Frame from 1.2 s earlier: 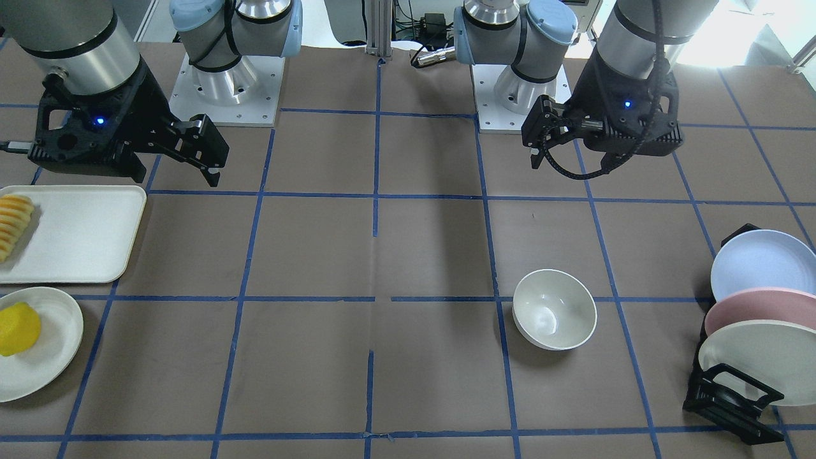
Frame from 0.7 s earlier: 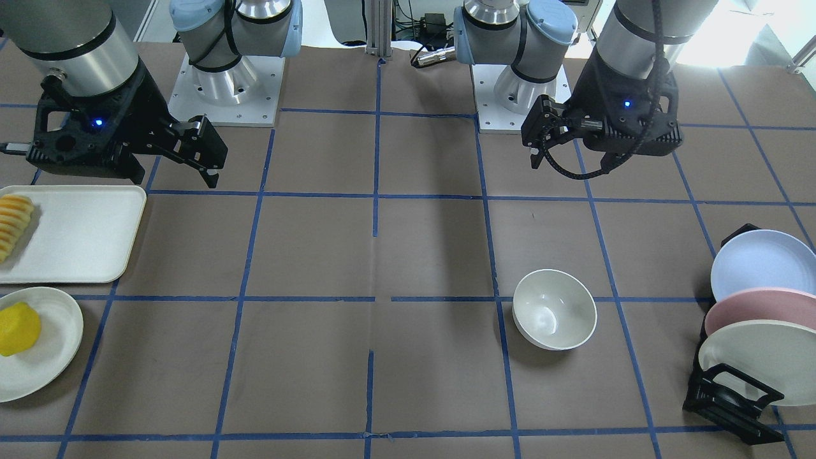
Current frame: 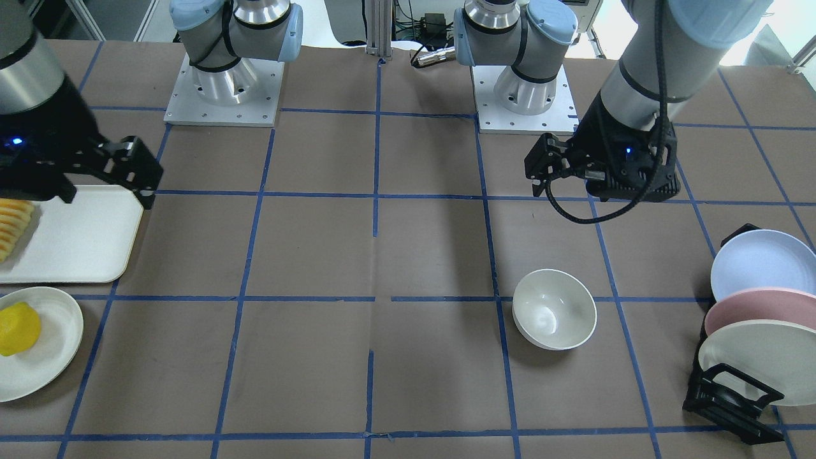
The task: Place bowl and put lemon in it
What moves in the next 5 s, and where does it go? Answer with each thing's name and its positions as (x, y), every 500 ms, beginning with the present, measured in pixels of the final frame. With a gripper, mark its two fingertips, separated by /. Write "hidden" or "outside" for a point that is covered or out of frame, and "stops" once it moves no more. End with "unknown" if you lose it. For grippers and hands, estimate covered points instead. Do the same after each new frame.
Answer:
white bowl: (555, 309) (555, 309) (553, 308) (552, 307) (541, 306) (470, 302) (399, 299) (390, 298) (385, 298) stops
yellow lemon: (17, 328) (17, 328) (16, 329) (15, 329) (14, 326) (14, 298) (14, 270) (71, 268) (133, 269) (196, 271) (267, 284)
robot's left gripper: (597, 197)/(537, 193) (612, 273)/(560, 269) (614, 298)/(569, 294) (603, 312)/(566, 308) (581, 313)/(580, 313) (543, 308)/(543, 308) (436, 302)/(436, 302) (418, 294)/(418, 294) (443, 293)/(419, 294) (544, 261)/(489, 258) (600, 216)/(540, 214)
robot's right gripper: (151, 203)/(79, 198) (23, 256)/outside (2, 318)/outside (35, 328)/outside (38, 328)/(2, 335) (4, 310)/outside (35, 268)/outside (111, 250)/(65, 250) (132, 249)/(88, 248) (235, 270)/(195, 267) (347, 278)/(312, 276)

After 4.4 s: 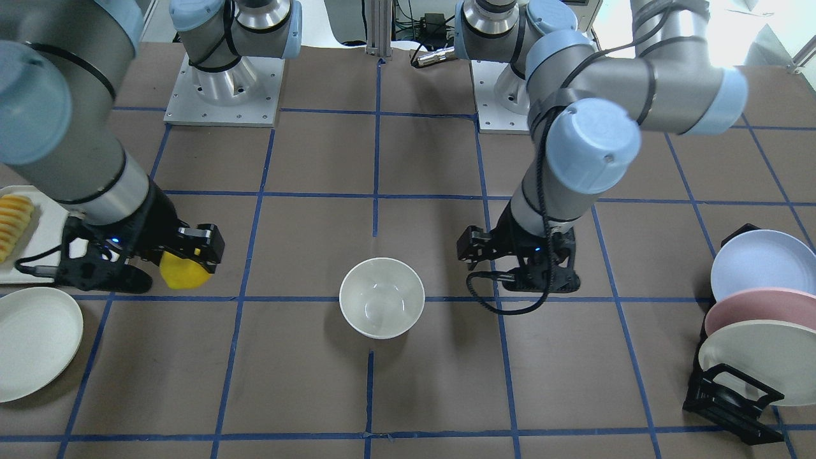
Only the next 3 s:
yellow lemon: (184, 269) (254, 282) (325, 294) (379, 303) stops
robot's left gripper: (526, 268)/(472, 266) (597, 224)/(538, 222) (607, 181)/(545, 179) (606, 165)/(544, 163) stops
robot's right gripper: (213, 265)/(173, 262) (334, 278)/(298, 276) (387, 290)/(354, 290) (394, 297)/(363, 299) (398, 293)/(356, 297) (383, 254)/(330, 258) (273, 197)/(209, 193)

